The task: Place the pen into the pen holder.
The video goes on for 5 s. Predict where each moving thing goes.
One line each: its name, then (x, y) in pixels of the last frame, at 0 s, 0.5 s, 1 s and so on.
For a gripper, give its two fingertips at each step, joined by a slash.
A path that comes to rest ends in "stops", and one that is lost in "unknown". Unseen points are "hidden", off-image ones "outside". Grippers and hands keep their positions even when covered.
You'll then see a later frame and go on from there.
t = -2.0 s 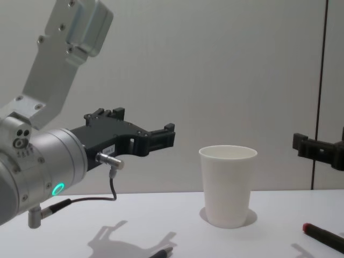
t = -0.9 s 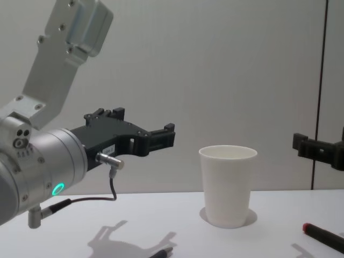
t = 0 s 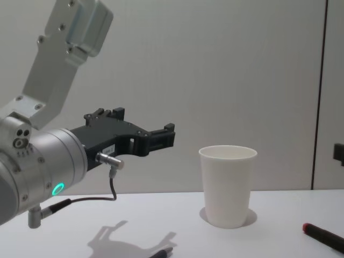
black marker with red ends: (340, 245) (340, 245) (340, 245) (340, 245) (340, 245) (340, 245) (340, 240) (342, 231) (336, 208) (321, 162) (306, 116)
right gripper: (336, 152)/(343, 147) outside outside (339, 237)/(343, 231) (336, 244)/(343, 236) (334, 251)/(343, 242) (337, 247)/(343, 240) (341, 239)/(343, 232) (335, 213)/(338, 207) (317, 162)/(324, 158) (298, 111)/(310, 108)

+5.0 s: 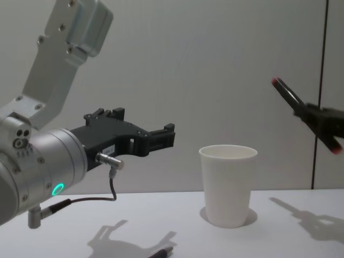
black marker with red ends: (306, 116) (272, 95) (246, 90) (229, 99) (222, 111) (219, 118) (216, 134) (212, 156) (210, 174) stops
right gripper: (298, 111)/(310, 108) (264, 91)/(276, 87) (239, 87)/(250, 84) (223, 96)/(233, 93) (216, 107)/(226, 104) (212, 115)/(222, 112) (212, 116)/(226, 113) (212, 113)/(233, 112) (215, 110)/(242, 111) (230, 108)/(259, 110) (241, 117)/(271, 118)

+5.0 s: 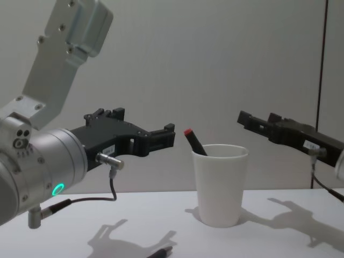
left gripper: (120, 113)/(171, 130) (120, 113)/(171, 130) (120, 113)/(171, 130) (120, 113)/(171, 130) (120, 113)/(171, 130) (120, 115)/(171, 131) (119, 123)/(169, 140) (117, 142)/(168, 159) (112, 180)/(163, 199) (107, 206)/(158, 228) outside
right gripper: (241, 117)/(271, 118) (252, 128)/(286, 128) (263, 136)/(301, 134) (276, 141)/(319, 137) (290, 142)/(337, 135) (296, 141)/(343, 134) stops

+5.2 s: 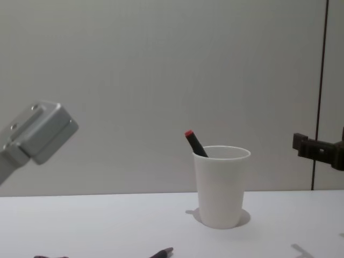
black and silver pen: (157, 256) (157, 256) (157, 256) (157, 256) (157, 256) (157, 256) (157, 256) (157, 256) (153, 256) (134, 254) (124, 227)

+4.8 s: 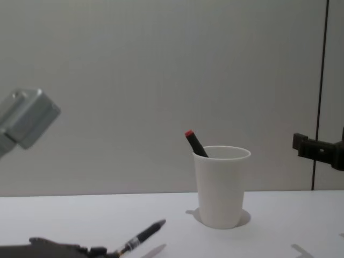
black and silver pen: (121, 252) (128, 189) (161, 164) (191, 159) (205, 147) (213, 145) (222, 144) (226, 143) stops
left gripper: (103, 254)/(116, 257) (113, 192)/(124, 196) (144, 169)/(155, 173) (173, 163)/(183, 167) (187, 151)/(198, 156) (196, 149)/(207, 154) (204, 148)/(215, 153) (208, 148)/(219, 152) stops
right gripper: (296, 141)/(343, 134) (296, 141)/(343, 134) (296, 141)/(343, 134) (296, 141)/(343, 134) (296, 141)/(343, 134) (294, 140)/(342, 133) (292, 139)/(341, 132) (289, 130)/(334, 132) (285, 117)/(323, 133) (278, 104)/(309, 137) (258, 97)/(282, 145)

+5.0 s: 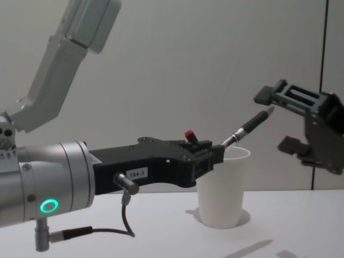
left gripper: (209, 148)/(220, 153) (209, 148)/(220, 153) (209, 148)/(220, 153) (209, 148)/(220, 153) (209, 148)/(220, 153) (209, 148)/(220, 153) (209, 148)/(220, 153) (209, 148)/(220, 153) (207, 147)/(223, 154) (202, 145)/(232, 157) (194, 142)/(240, 161)
right gripper: (258, 97)/(282, 145) (228, 98)/(250, 148) (218, 98)/(240, 148) (219, 97)/(241, 147) (219, 98)/(241, 148) (221, 101)/(242, 148) (224, 107)/(239, 142) (229, 115)/(236, 134) (231, 119)/(236, 131) stops

